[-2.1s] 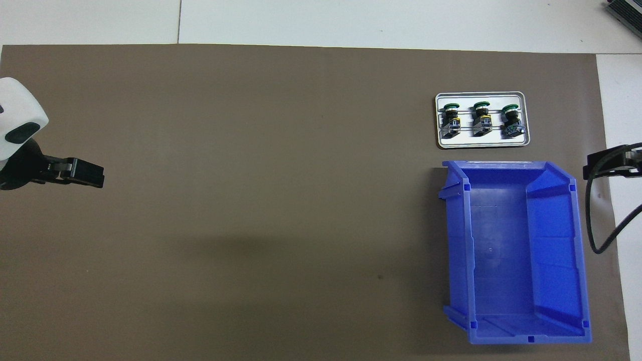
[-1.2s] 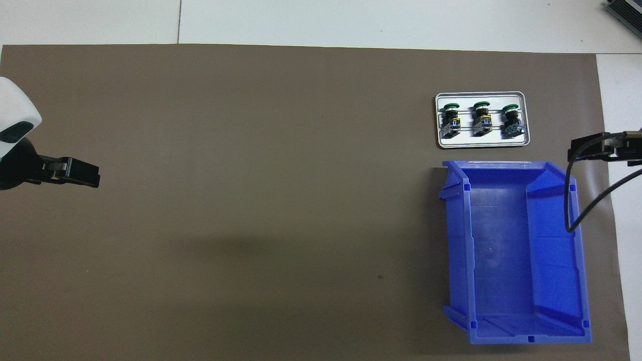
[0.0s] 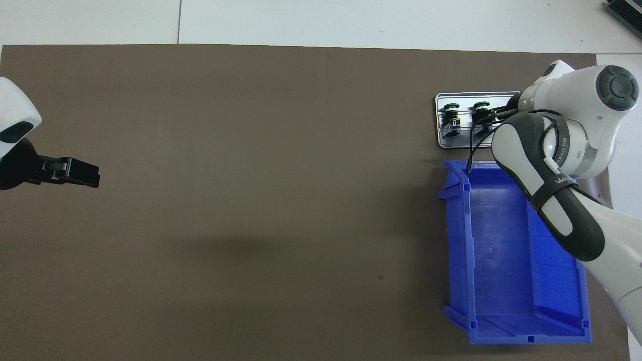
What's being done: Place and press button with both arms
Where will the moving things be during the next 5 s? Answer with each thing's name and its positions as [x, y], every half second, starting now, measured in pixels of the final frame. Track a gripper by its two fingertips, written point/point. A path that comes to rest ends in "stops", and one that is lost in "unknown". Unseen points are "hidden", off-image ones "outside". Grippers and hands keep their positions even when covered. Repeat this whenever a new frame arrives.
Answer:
green-capped push button: [483, 118] [483, 118] [483, 118] [485, 106] hidden hidden hidden hidden [273, 187] [271, 194] hidden
robot's left gripper: [93, 180]/[38, 177] [93, 180]/[38, 177] [93, 180]/[38, 177] [93, 180]/[38, 177] [93, 180]/[38, 177] [93, 180]/[38, 177] [93, 180]/[38, 177] [93, 180]/[38, 177] [93, 180]/[38, 177] [96, 180]/[41, 177] [111, 180]/[57, 175]
robot's right gripper: [510, 114]/[476, 120] [502, 115]/[473, 121] [490, 120]/[471, 123] [490, 107]/[478, 108] [475, 98]/[463, 90] [375, 127]/[371, 114] [306, 175]/[306, 163] [275, 187]/[274, 174] [272, 201]/[271, 188] [270, 205]/[269, 183] [282, 200]/[275, 164]

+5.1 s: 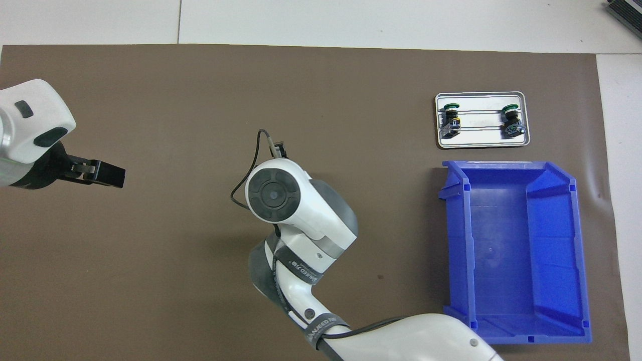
robot's left gripper: [118, 180]/[64, 173] [174, 179]/[128, 152] [222, 197]/[189, 157] [249, 227]/[227, 180] [266, 242]/[247, 193] [266, 247]/[249, 198] [277, 231]/[264, 187] [274, 212]/[266, 171] [283, 208]/[276, 173] [283, 209]/[277, 175] [283, 215]/[277, 181]
robot's right gripper: [292, 193]/[284, 157] [392, 168]/[371, 132] [511, 157]/[477, 127] [605, 169]/[557, 149] outside/[596, 167] outside/[595, 175] outside/[606, 171] outside/[596, 176] outside/[586, 167] [636, 168]/[578, 167] [637, 169]/[578, 166]

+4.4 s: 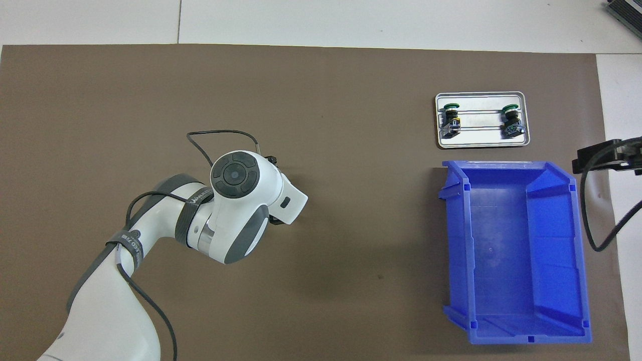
green-capped push button: hidden hidden hidden hidden hidden hidden [250, 159] [239, 148] [222, 145] [227, 173] [238, 197]
robot's left gripper: [283, 208]/[277, 174] [282, 215]/[277, 181] [283, 213]/[278, 185] [283, 208]/[280, 186] [282, 204]/[280, 190] [282, 197]/[280, 183] [262, 162]/[256, 148] [237, 150]/[231, 136] [224, 156]/[219, 143] [232, 182]/[228, 168] [245, 204]/[242, 189]

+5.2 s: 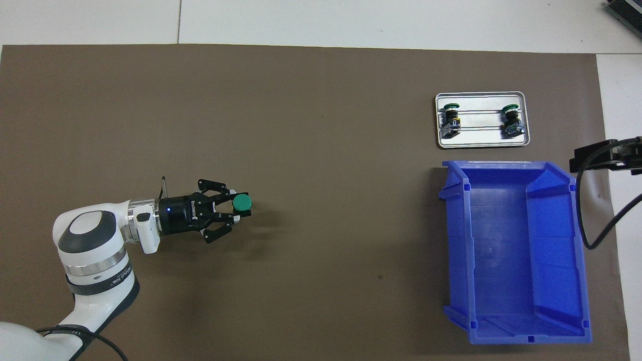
green-capped push button: [243, 204] [246, 207] [254, 214] stops
robot's left gripper: [249, 209]/[247, 194] [253, 212]/[250, 197] [262, 223]/[259, 205] [262, 225]/[259, 204] [257, 225]/[253, 195] [241, 191]/[238, 157] [217, 144]/[218, 113] [184, 129]/[178, 103] [141, 171]/[113, 146] [224, 223]/[180, 208] [233, 228]/[227, 228]

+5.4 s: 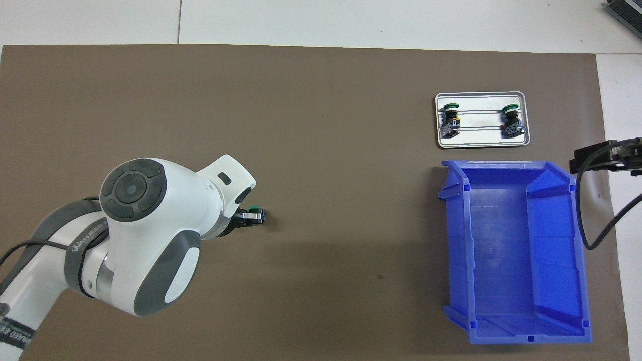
robot's left gripper: [251, 214]/[246, 215] [253, 208]/[248, 208] [254, 211]/[248, 211] [254, 213]/[249, 213] [258, 214]/[253, 214] [258, 212]/[251, 212] [207, 169]/[188, 171] [89, 152]/[50, 151] [94, 136]/[35, 134] [109, 140]/[56, 140] [97, 154]/[40, 154]
robot's right gripper: [632, 170]/[575, 167] [632, 170]/[575, 167] [633, 170]/[575, 167] [632, 170]/[575, 168] [632, 171]/[575, 168] [632, 171]/[574, 168] [632, 171]/[575, 168] [622, 164]/[565, 163] [515, 163]/[461, 159] [383, 176]/[336, 166] [295, 202]/[256, 191]

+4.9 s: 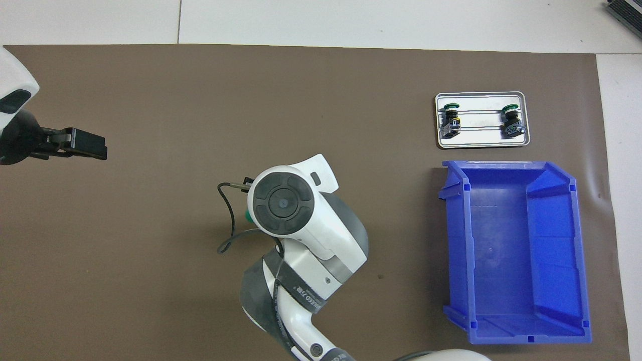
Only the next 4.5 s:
green-capped push button: [256, 215] hidden hidden hidden hidden hidden [452, 158] hidden hidden hidden
robot's left gripper: [100, 152]/[45, 152] [81, 159]/[23, 155] [82, 159]/[26, 156] stops
robot's right gripper: [301, 198]/[262, 187] [271, 202]/[235, 193] [274, 209]/[239, 201] [275, 211]/[242, 206] [266, 208]/[250, 206] [283, 185]/[267, 182] [401, 145]/[382, 142] [518, 174]/[499, 173] [519, 199]/[502, 200] [507, 205]/[491, 205]

